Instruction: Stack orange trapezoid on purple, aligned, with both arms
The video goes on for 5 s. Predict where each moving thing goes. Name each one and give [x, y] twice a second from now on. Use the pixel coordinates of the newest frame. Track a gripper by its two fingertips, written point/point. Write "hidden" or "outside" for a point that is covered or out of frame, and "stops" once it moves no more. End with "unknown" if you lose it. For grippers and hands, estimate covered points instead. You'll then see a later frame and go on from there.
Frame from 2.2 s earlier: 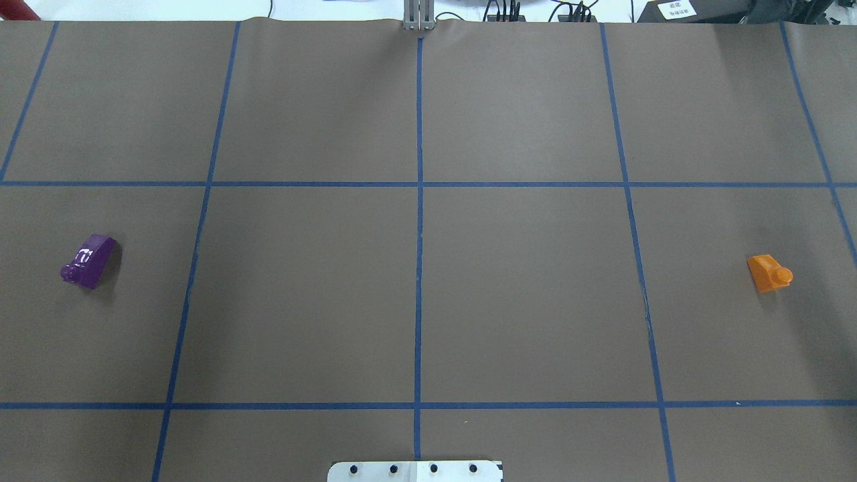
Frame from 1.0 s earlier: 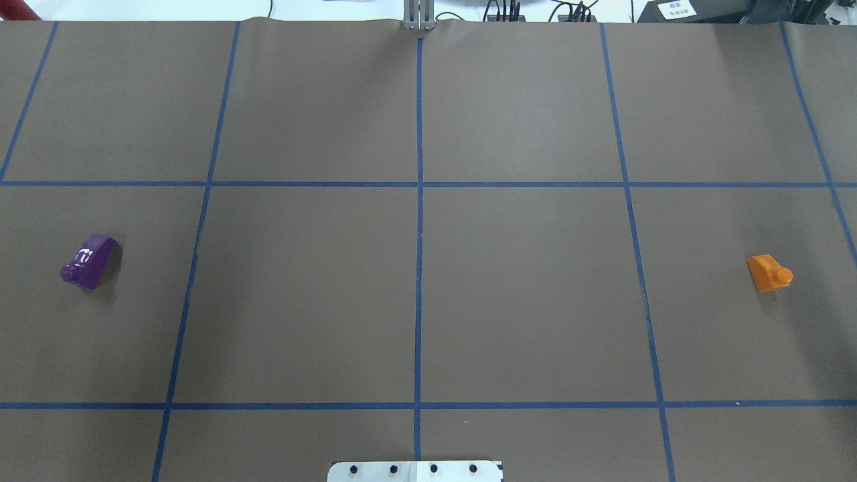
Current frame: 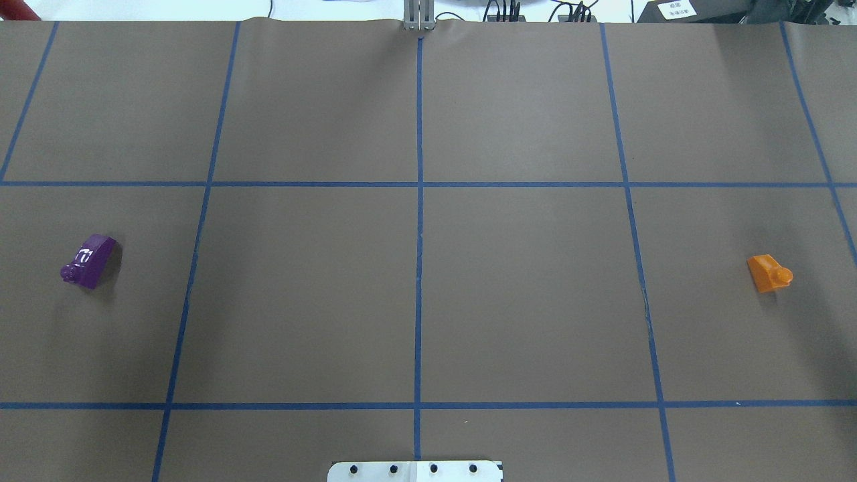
purple trapezoid block: [90, 262] [90, 262] [90, 262] [91, 262] [100, 257] [177, 260] [292, 267] [374, 261] [414, 260] [424, 261] [423, 263]
robot's left gripper: outside outside/[19, 242] [38, 252]/[84, 265] [67, 259]/[101, 269] [85, 259]/[102, 264] [140, 247]/[158, 251] [280, 269]/[300, 270] [377, 261]/[397, 260] [411, 263]/[430, 261] stops

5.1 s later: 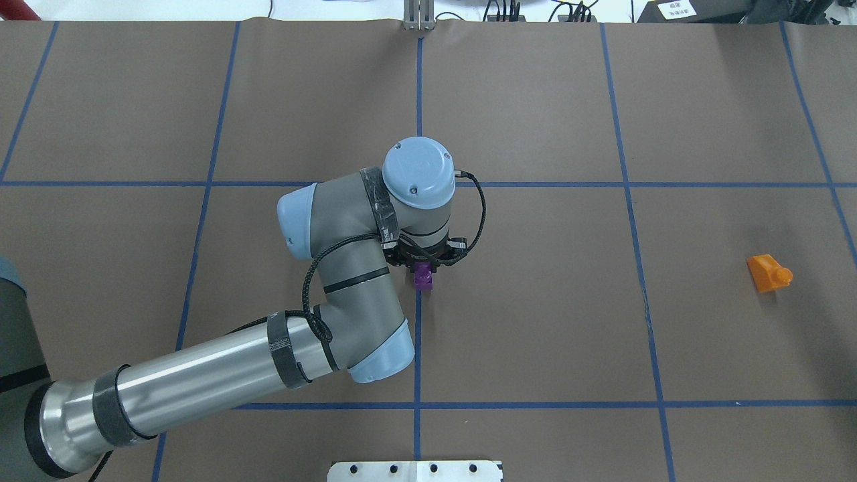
orange trapezoid block: [769, 273] [769, 273] [769, 273] [769, 273] [769, 273] [769, 273] [769, 273] [768, 273] [752, 263] [700, 242] [601, 248]
robot's left gripper: [414, 266]/[432, 266] [413, 269]/[433, 270] [402, 263]/[449, 265] [335, 255]/[392, 262] [137, 246]/[196, 264] [65, 232]/[118, 260] [63, 232]/[115, 260] [66, 231]/[119, 259] [69, 232]/[122, 258] [32, 226]/[91, 246] outside/[25, 223]
robot's right gripper: outside outside outside outside [820, 233]/outside [764, 256]/[810, 251] [751, 271]/[793, 264] [751, 277]/[782, 272] [745, 272]/[761, 269] [690, 234]/[707, 232] [586, 229]/[605, 230]

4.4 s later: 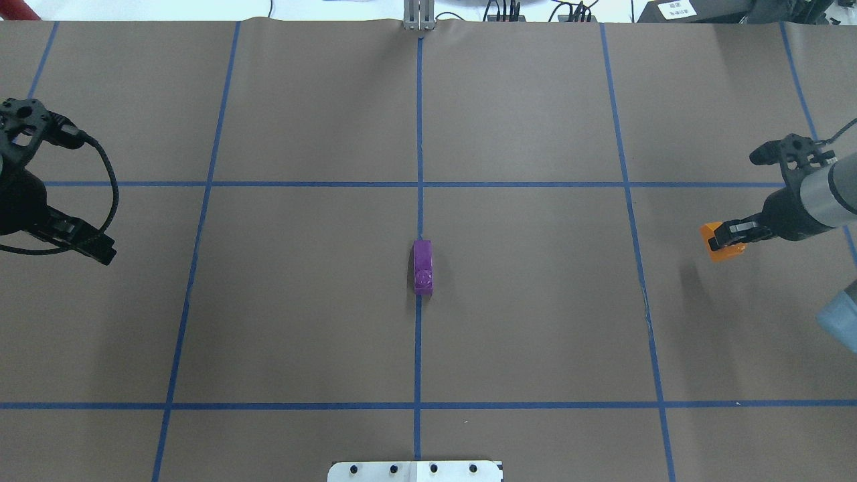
orange trapezoid block: [723, 241] [625, 247] [527, 253] [428, 258] [426, 262] stops
robot's left gripper: [49, 232]/[106, 254] outside/[38, 223] outside/[13, 225] stops
robot's right gripper: [707, 244]/[723, 242] [615, 226]/[633, 226] [493, 243]/[514, 245] [418, 255]/[439, 258] [414, 263]/[434, 266] [416, 264]/[435, 267] [416, 263]/[436, 266] [417, 262]/[436, 265] [416, 263]/[435, 266] [412, 263]/[431, 266] [411, 269]/[430, 271]

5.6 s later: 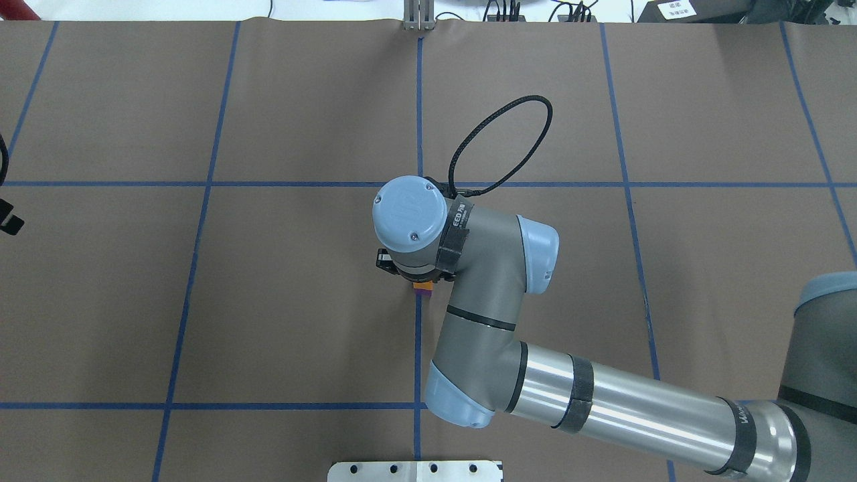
robot's left gripper: outside/[16, 227] outside/[16, 227] outside/[6, 227] outside outside outside stops
robot's right gripper: [413, 274]/[432, 276] [396, 268]/[446, 275] [405, 232]/[458, 242] [481, 195]/[536, 199] [654, 171]/[709, 164] [833, 176]/outside outside outside outside outside outside

